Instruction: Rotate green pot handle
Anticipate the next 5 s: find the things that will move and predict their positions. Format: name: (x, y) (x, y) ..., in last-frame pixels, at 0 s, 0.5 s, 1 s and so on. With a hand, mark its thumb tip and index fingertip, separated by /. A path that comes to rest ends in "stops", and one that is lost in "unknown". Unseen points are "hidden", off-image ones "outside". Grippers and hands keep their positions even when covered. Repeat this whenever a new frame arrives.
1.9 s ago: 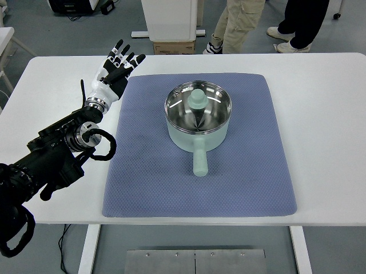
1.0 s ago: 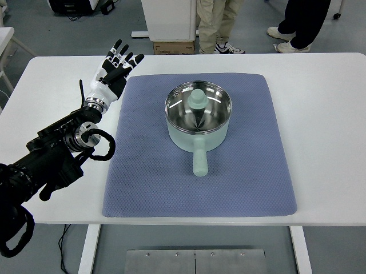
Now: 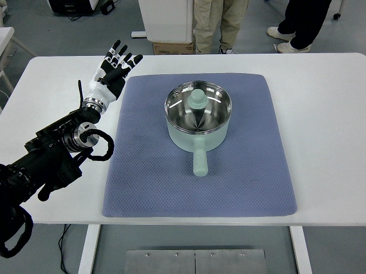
black and white robot hand: (141, 56)/(119, 41) (118, 37)/(99, 15) (105, 18)/(89, 0) (107, 4)/(92, 0) (109, 0)/(103, 0) (123, 12)/(140, 0) (153, 54)/(191, 1) (174, 104)/(235, 36) (186, 144)/(266, 93) (186, 169)/(267, 138) (174, 185)/(248, 169)

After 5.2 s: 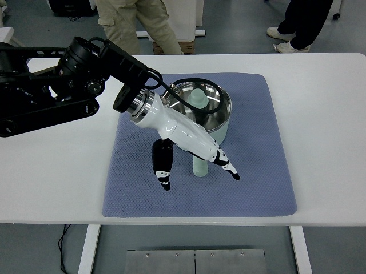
green pot with lid: (198, 120) (198, 120) (198, 120) (198, 120) (197, 120) (194, 119) (191, 117) (189, 116) (186, 113) (184, 110) (184, 110)
black and white robot hand: (168, 190)/(239, 179) (165, 187)/(232, 179) (167, 187)/(231, 185) (160, 188)/(221, 190) (147, 187)/(205, 192) (130, 181)/(187, 190) (112, 167)/(166, 176) (102, 158)/(155, 167) (95, 144)/(147, 153) (87, 131)/(138, 140) (91, 138)/(142, 147)

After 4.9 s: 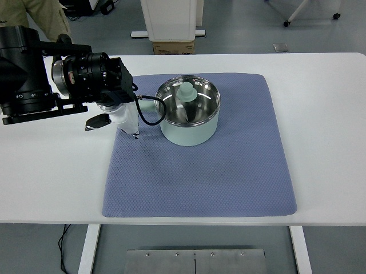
black and white robot hand: (86, 130)/(137, 139) (100, 155)/(153, 167) (163, 180)/(228, 179) (189, 122)/(240, 86) (198, 75)/(232, 22) (190, 48)/(209, 1) (185, 38)/(193, 0) (181, 29)/(177, 0) (161, 21)/(149, 3) (125, 21)/(113, 18) (108, 33)/(93, 31)

